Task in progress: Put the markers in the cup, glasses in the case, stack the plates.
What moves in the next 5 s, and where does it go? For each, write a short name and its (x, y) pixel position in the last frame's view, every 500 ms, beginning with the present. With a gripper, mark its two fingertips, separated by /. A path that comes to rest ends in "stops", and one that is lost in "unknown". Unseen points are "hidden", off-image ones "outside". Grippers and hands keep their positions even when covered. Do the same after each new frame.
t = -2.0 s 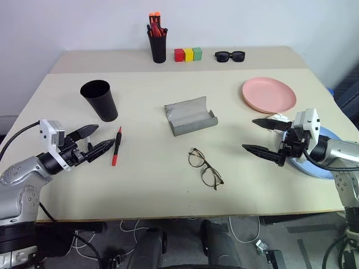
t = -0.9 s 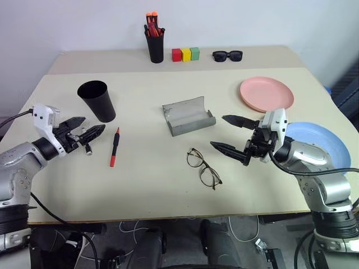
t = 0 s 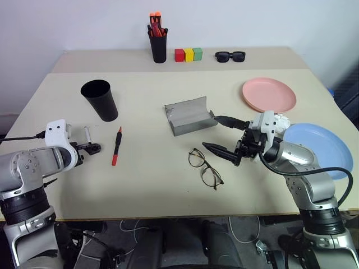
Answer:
white marker: (89, 141) (91, 141) (54, 128) (54, 98) (80, 99) hidden hidden hidden hidden hidden hidden
red and black marker: (117, 147) (117, 147) (117, 147) (120, 145) (118, 146) (117, 147) (117, 147) (117, 147) (111, 131) (97, 93) (83, 54)
left gripper: (92, 146)/(100, 148) (96, 149)/(99, 150) (53, 133)/(56, 132) (45, 94)/(55, 93) (60, 81)/(78, 80) (70, 69)/(98, 70) (107, 103)/(124, 103) (123, 135)/(132, 134) (118, 121)/(123, 121) (98, 81)/(102, 80) (77, 40)/(81, 38)

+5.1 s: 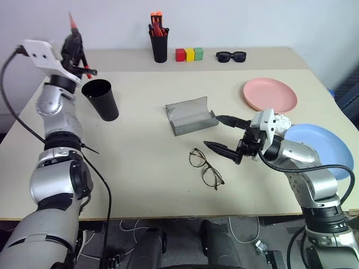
red and black marker: (80, 47) hidden hidden (106, 100) stops
gray glasses case: (190, 117) (190, 117) (190, 117) (190, 117) (188, 117) (187, 118) (190, 118) (190, 119) (186, 125) (178, 131) (173, 136)
left gripper: (73, 31)/(77, 30) (115, 53)/(123, 59) (163, 68)/(177, 85) (190, 116)/(202, 131) (194, 125)/(196, 127) (174, 124)/(176, 128) (176, 125)/(180, 129) (187, 124)/(199, 132) (182, 133)/(190, 139) (171, 140)/(176, 146) (164, 148)/(165, 152)
right gripper: (215, 117)/(203, 142) (216, 117)/(204, 141) (217, 117)/(205, 141) (221, 118)/(207, 142) stops

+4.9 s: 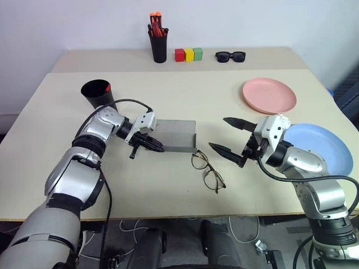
thin-framed eyeglasses: (208, 171) (209, 173) (209, 173) (209, 173) (209, 173) (209, 173) (209, 173) (209, 173) (200, 156) (190, 135) (179, 114)
left gripper: (163, 146)/(164, 151) (154, 140)/(155, 150) (143, 130)/(143, 148) (129, 126)/(129, 149) (135, 133)/(135, 157) (142, 133)/(142, 158) (141, 133)/(142, 159) (140, 133)/(141, 159) (136, 128)/(139, 153) (132, 121)/(136, 145) (127, 114)/(134, 137)
right gripper: (223, 119)/(208, 143) (223, 121)/(208, 144) (223, 123)/(208, 145) (220, 129)/(204, 151) (221, 143)/(205, 160) (222, 146)/(208, 166) (215, 150)/(202, 170) (210, 164)/(204, 173) (201, 152)/(198, 155) (192, 131)/(189, 133) (182, 110)/(180, 112)

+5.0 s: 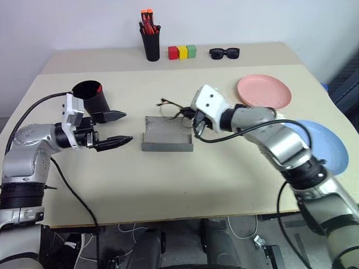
thin-framed eyeglasses: (179, 114) (160, 129) (167, 135) (167, 140) (169, 141) (171, 140) (171, 140) (171, 140) (171, 140) (172, 142) (173, 143)
left gripper: (127, 114)/(134, 137) (128, 120)/(135, 144) (127, 119)/(134, 143) (128, 116)/(136, 137) (129, 109)/(139, 124) (154, 102)/(157, 103) (171, 109)/(173, 111) (172, 118)/(173, 119) (150, 103)/(153, 104) (156, 115)/(158, 116) (160, 112)/(163, 114)
right gripper: (182, 110)/(180, 112) (160, 124)/(159, 126) (168, 131)/(165, 133) (176, 120)/(169, 133) (187, 102)/(173, 120) (211, 117)/(196, 139) (209, 118)/(194, 141) (207, 119)/(192, 142) (206, 119)/(191, 142) stops

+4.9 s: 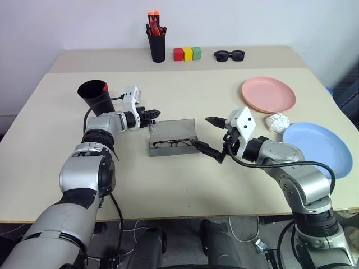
gray glasses case: (173, 137) (173, 137) (173, 140) (175, 143) (178, 147) (181, 152) (185, 159) (187, 163) stops
thin-framed eyeglasses: (173, 143) (173, 143) (174, 146) (177, 150) (181, 152) (182, 155) hidden hidden hidden hidden hidden
blue plate: (317, 151) (317, 151) (317, 151) (317, 151) (317, 151) (317, 151) (317, 151) (317, 151) (317, 151) (319, 152) (343, 110)
left gripper: (158, 112)/(161, 113) (166, 115)/(169, 117) (158, 119)/(160, 120) (164, 122)/(166, 124) (157, 117)/(159, 118) (163, 135)/(165, 136) (171, 148)/(173, 150) (179, 130)/(181, 131) (185, 117)/(185, 129) (185, 118)/(184, 141) (181, 108)/(184, 131)
right gripper: (205, 119)/(189, 141) (205, 118)/(190, 141) (205, 119)/(190, 141) (205, 119)/(190, 141) (209, 134)/(197, 157) (216, 135)/(204, 158) (222, 133)/(209, 156) (233, 126)/(218, 146) (273, 128)/(256, 143) (289, 145)/(280, 156) (315, 112)/(313, 118)

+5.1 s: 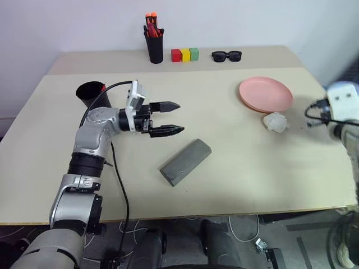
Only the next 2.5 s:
blue plate: (349, 100) (281, 77) (263, 90) stops
crumpled white paper ball: (276, 123) (276, 123) (272, 120) (272, 120) (271, 116) (268, 96)
left gripper: (181, 106)/(185, 128) (171, 100)/(179, 121) (170, 101)/(178, 122) (167, 101)/(175, 120) (168, 97)/(176, 117) (166, 97)/(175, 116)
right gripper: (323, 103)/(321, 108) (259, 90)/(257, 94) (259, 95)/(251, 104) (276, 105)/(261, 116) (271, 106)/(263, 116) (269, 86)/(258, 96)

